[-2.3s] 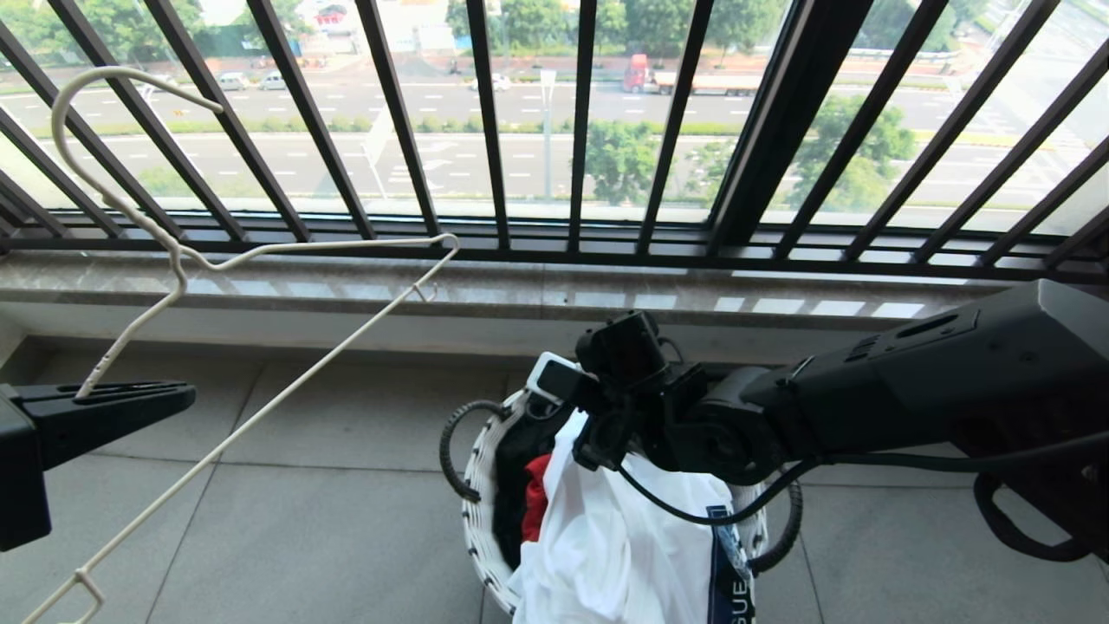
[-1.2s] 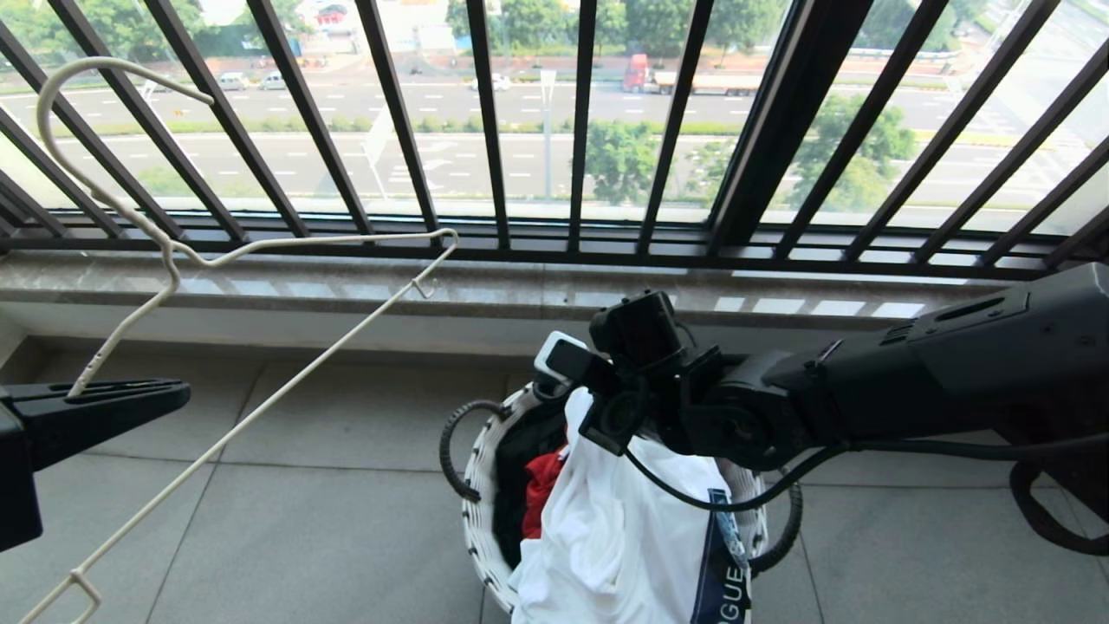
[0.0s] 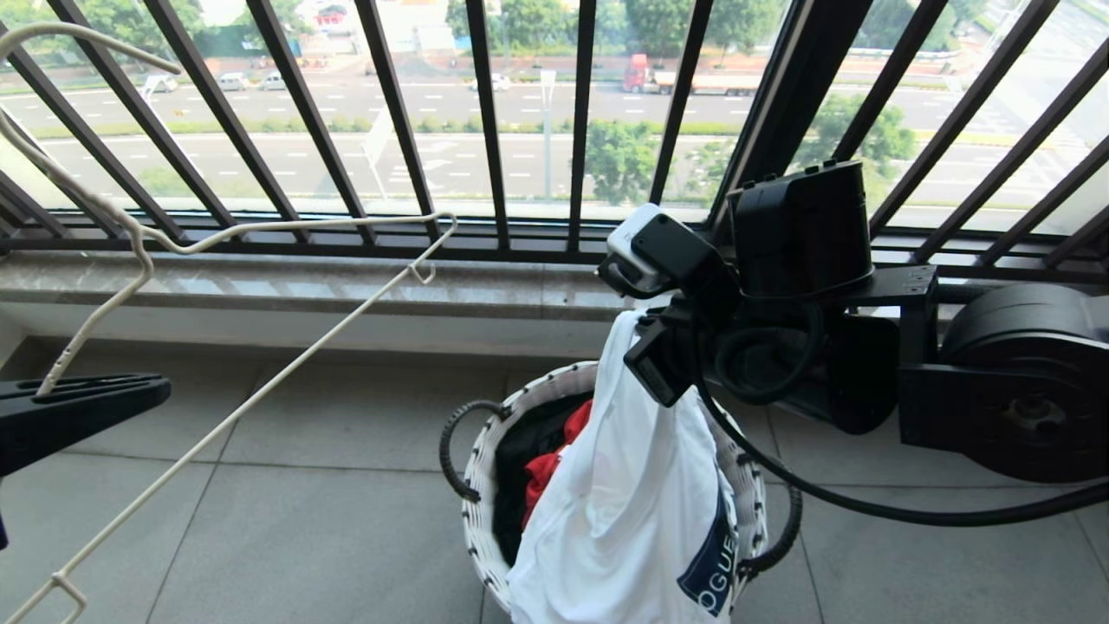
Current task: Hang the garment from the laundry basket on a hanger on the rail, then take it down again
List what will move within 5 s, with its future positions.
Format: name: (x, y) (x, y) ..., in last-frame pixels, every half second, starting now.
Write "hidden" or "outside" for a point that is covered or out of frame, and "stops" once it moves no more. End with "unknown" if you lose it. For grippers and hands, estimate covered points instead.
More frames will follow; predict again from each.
beige wire hanger: (187, 319) (192, 328) (198, 336) (195, 337) (193, 339) (189, 340) (190, 342) (198, 346) (206, 351) (240, 383) (283, 426)
white printed T-shirt: (624, 489) (626, 491) (627, 494) (623, 494) (619, 495) (613, 495) (607, 492) (604, 488) (600, 483) (598, 474) (595, 464)
robot's left gripper: (96, 396) (103, 400) (109, 410) (108, 408) (102, 411) (93, 417) (91, 418) (90, 419) (96, 427) (147, 510) (160, 557)
robot's right gripper: (647, 324) (654, 334) (654, 339) (650, 336) (646, 338) (641, 342) (637, 344) (637, 345) (634, 330) (621, 290) (613, 269)

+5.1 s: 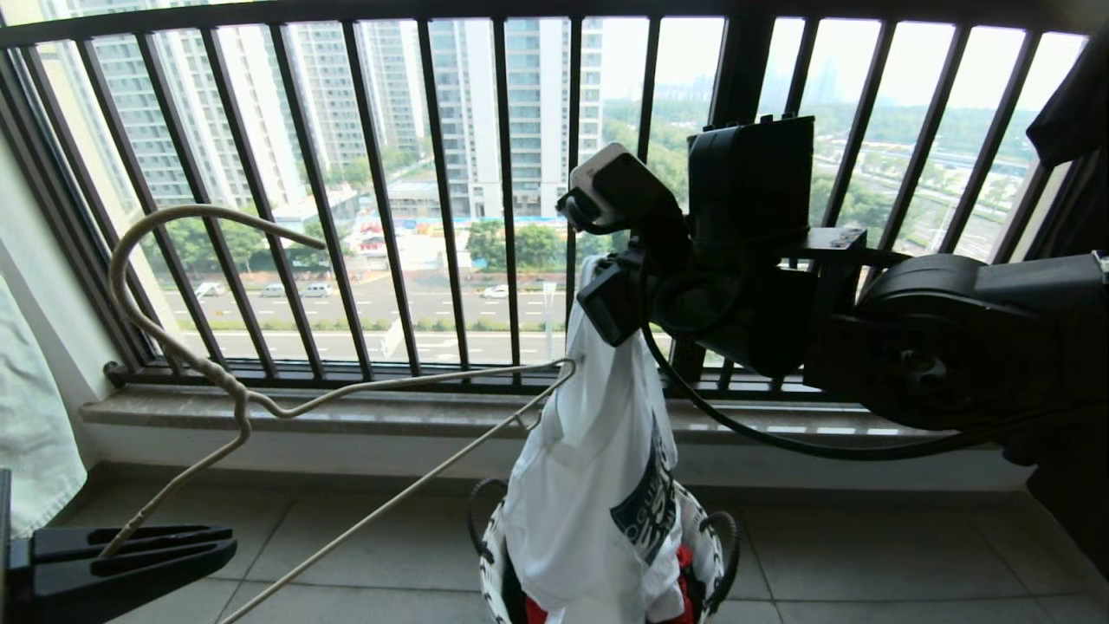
beige wire hanger: (295, 437) (326, 412) (360, 407) (341, 390) (353, 400) (372, 418) (378, 421) (378, 412) (380, 400) (394, 369) (401, 360)
white printed T-shirt: (594, 461) (585, 462) (577, 458) (574, 459) (575, 461) (570, 467) (556, 472) (534, 474) (515, 471) (515, 447) (515, 446)
robot's left gripper: (171, 554) (215, 497) (246, 476) (232, 429) (259, 450) (292, 457) (314, 450) (325, 419) (343, 397) (366, 387) (382, 387)
robot's right gripper: (611, 266) (588, 269) (573, 262) (573, 267) (569, 269) (541, 280) (503, 296) (451, 295) (433, 295) (422, 243) (402, 263)

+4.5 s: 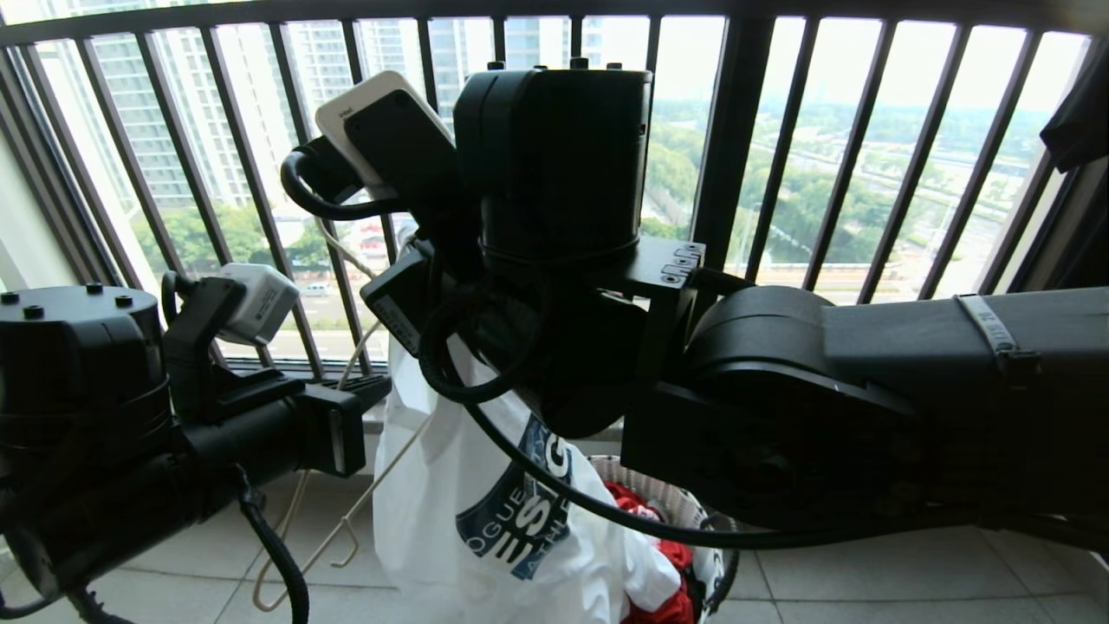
beige wire hanger: (393, 369) (401, 361) (408, 352) (414, 345) (416, 339) (418, 336) stops
white printed T-shirt: (515, 447) (515, 446) (515, 445) (515, 443) (516, 442) (514, 442) (512, 440) (511, 439) (509, 437) (507, 431) (505, 422)
robot's left gripper: (363, 387) (382, 386) (386, 371) (390, 354) (394, 352) (393, 344) (392, 343) (391, 338) stops
robot's right gripper: (424, 242) (404, 263) (397, 269) (400, 279) (398, 277) (400, 277) (405, 274) (406, 275) (407, 274) (427, 266) (500, 244)

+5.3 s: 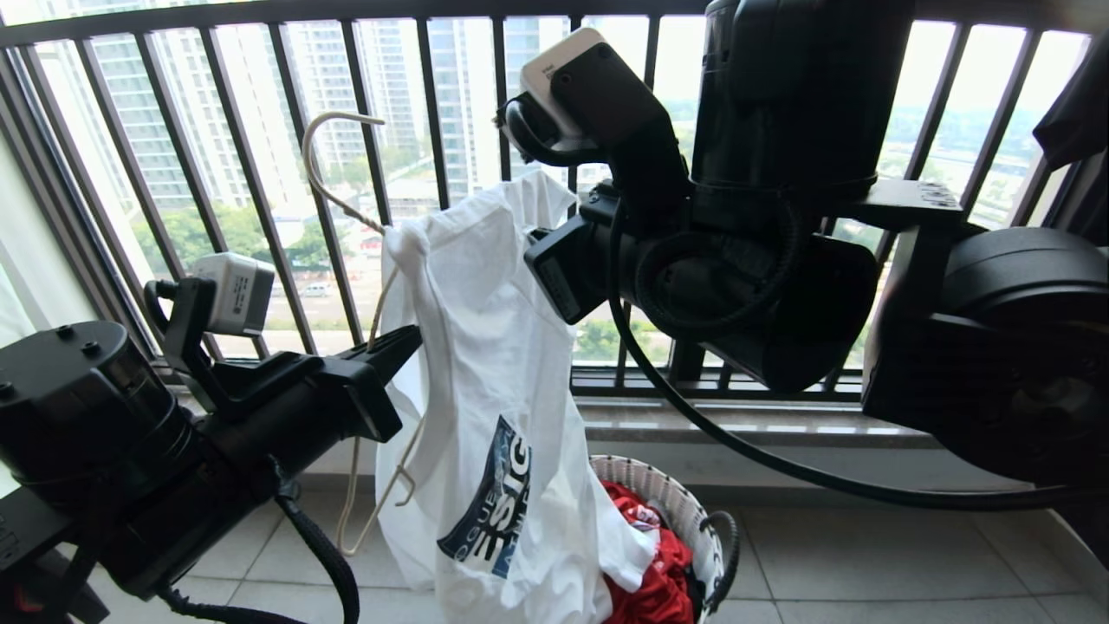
beige wire hanger: (421, 333) (432, 349) (448, 366) (460, 382) (460, 393) (461, 389) (469, 396) (471, 401) (469, 397) (466, 389) (464, 386)
white printed T-shirt: (508, 413) (508, 411) (517, 424) (524, 435) (527, 440) (527, 440) (538, 447) (543, 450) (542, 448) stops
robot's left gripper: (395, 342) (392, 362) (406, 388) (415, 405) (411, 418) (402, 421) (402, 438) (395, 450) (381, 454) (373, 444) (374, 439)
robot's right gripper: (569, 219) (625, 220) (656, 229) (672, 233) (657, 275) (608, 279) (593, 297) (570, 316) (572, 317) (572, 319) (567, 309)

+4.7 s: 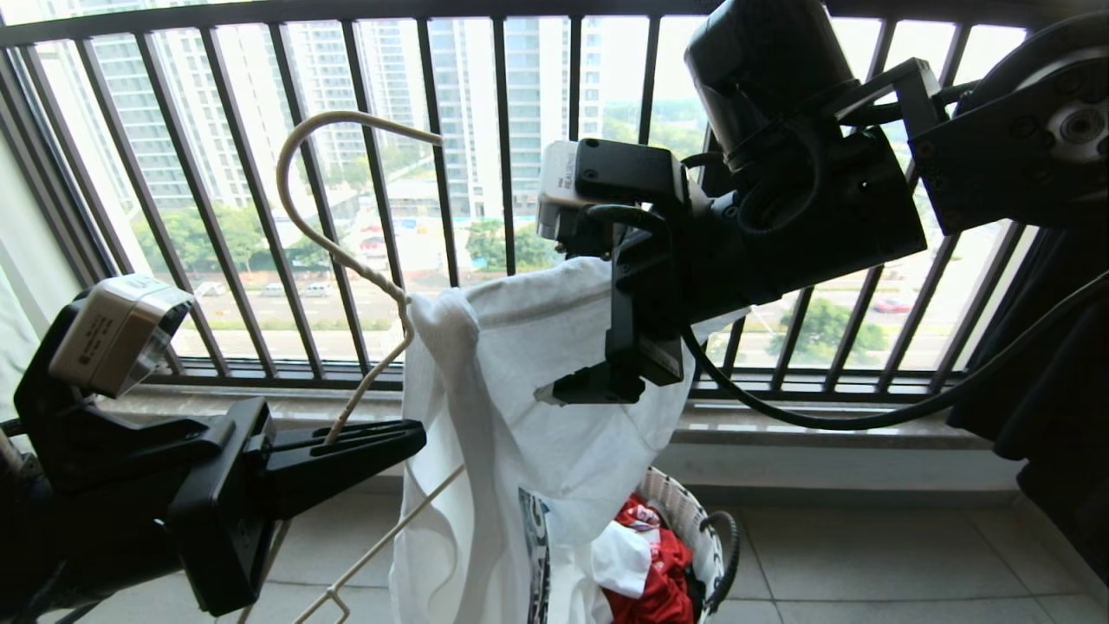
beige wire hanger: (464, 385) (464, 386) (473, 390) (483, 387) (482, 374) (477, 358) (497, 326) (523, 310) (538, 274) (551, 233) (553, 207)
white printed T-shirt: (539, 440) (539, 440) (545, 442) (560, 443) (565, 442) (568, 439) (584, 428) (603, 418) (612, 400) (619, 380) (623, 366)
robot's left gripper: (373, 440) (377, 441) (376, 439) (375, 428) (378, 416) (359, 390) (283, 330) (199, 265) (173, 242) (269, 354) (393, 406)
robot's right gripper: (570, 317) (569, 305) (566, 306) (562, 302) (563, 300) (565, 300) (588, 293) (620, 280) (635, 252) (637, 215) (651, 200)

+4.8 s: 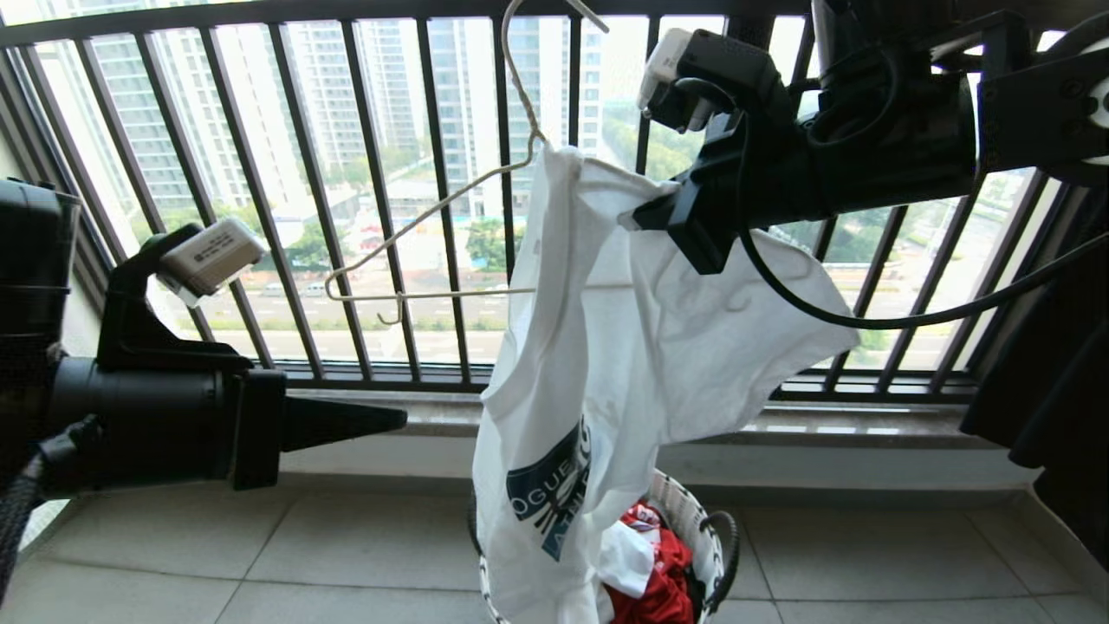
beige wire hanger: (558, 208) (544, 205) (531, 202) (518, 199) (516, 203) (518, 203) (528, 196) (538, 187) (540, 180) (561, 184) (588, 191)
robot's left gripper: (360, 412) (412, 384) (427, 382) (432, 384) (442, 402) (444, 412) (433, 380) (424, 376) (426, 380) (425, 379) (403, 360)
robot's right gripper: (647, 206) (654, 193) (635, 190) (625, 189) (621, 189) (621, 189) (624, 186) (638, 181) (643, 175) (657, 175) (677, 195)

